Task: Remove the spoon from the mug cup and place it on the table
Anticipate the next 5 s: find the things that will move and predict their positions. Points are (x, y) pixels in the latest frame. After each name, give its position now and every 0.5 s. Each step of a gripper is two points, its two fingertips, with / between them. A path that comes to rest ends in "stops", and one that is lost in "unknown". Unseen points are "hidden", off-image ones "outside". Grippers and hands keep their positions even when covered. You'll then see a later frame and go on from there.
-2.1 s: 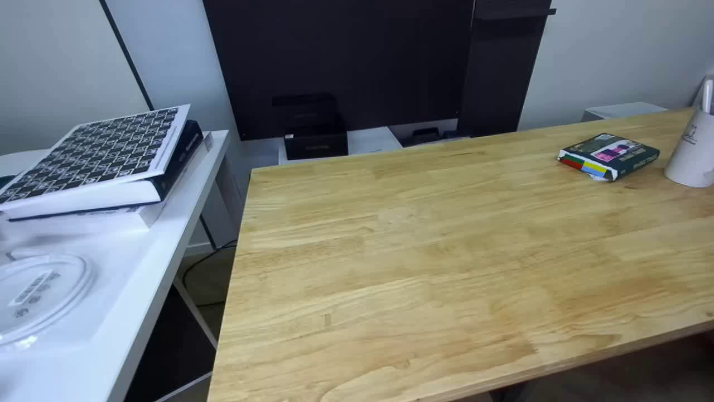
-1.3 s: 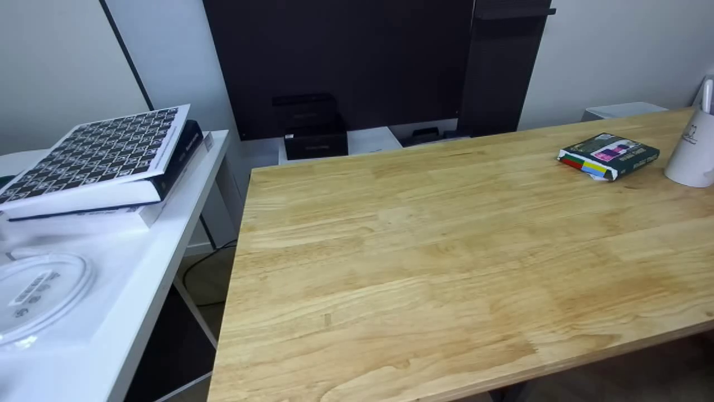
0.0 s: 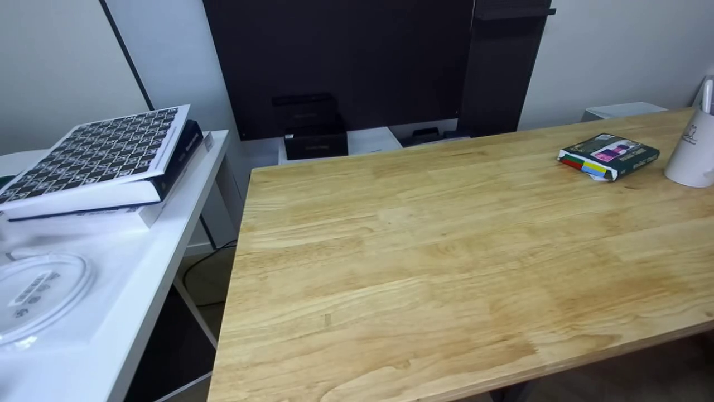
gripper: outside (707, 30)/(672, 31) (705, 45)/(671, 44) (712, 51)/(679, 51) (712, 55)/(679, 55) (710, 76)/(677, 77) outside/(681, 97) outside/(685, 98) outside/(691, 96) outside/(700, 100) outside/(711, 106)

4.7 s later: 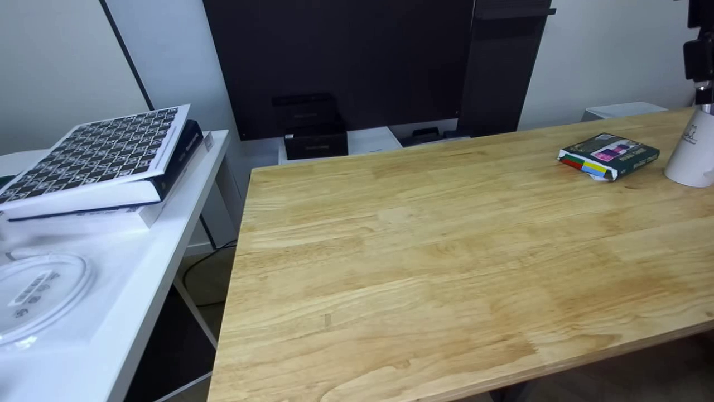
long metal spoon with white handle: (702, 127) (702, 127) (702, 127) (702, 127) (702, 127) (702, 127) (703, 126) hidden hidden (618, 61) (616, 140)
gripper: outside/(705, 103) outside outside outside/(704, 104) (712, 90)/(690, 99) (703, 97)/(695, 101) (709, 85)/(704, 87) outside outside (620, 17)/(619, 18) (623, 97)/(624, 97)

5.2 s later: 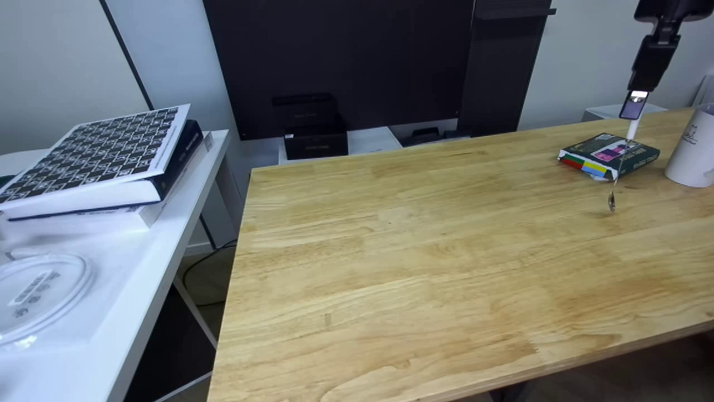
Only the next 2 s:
long metal spoon with white handle: (623, 163) (617, 169) (633, 179) (644, 200) (643, 207)
gripper: (627, 118)/(628, 119) (615, 126)/(614, 127) (592, 146)/(591, 148) (580, 180)/(578, 183) (582, 174)/(575, 182)

